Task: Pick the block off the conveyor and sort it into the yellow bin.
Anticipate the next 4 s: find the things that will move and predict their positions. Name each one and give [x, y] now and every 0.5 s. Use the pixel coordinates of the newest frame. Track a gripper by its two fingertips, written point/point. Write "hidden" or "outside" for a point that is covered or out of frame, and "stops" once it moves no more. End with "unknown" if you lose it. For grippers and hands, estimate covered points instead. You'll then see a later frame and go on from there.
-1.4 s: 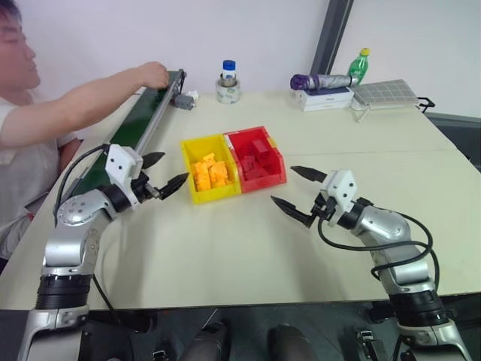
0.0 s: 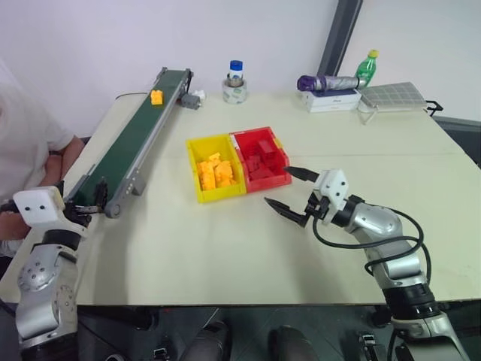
yellow toy block: [156, 97] [151, 106] [146, 115] [136, 126] [127, 138] [120, 147] [165, 137] [193, 147] [213, 162]
left gripper: [62, 180]/[104, 177] [67, 178]/[107, 176] [73, 161]/[114, 159] [89, 135]/[126, 133] [103, 138]/[134, 138] [110, 148]/[127, 148] [156, 138]/[172, 139] [173, 139]/[194, 145] [180, 144]/[206, 156]

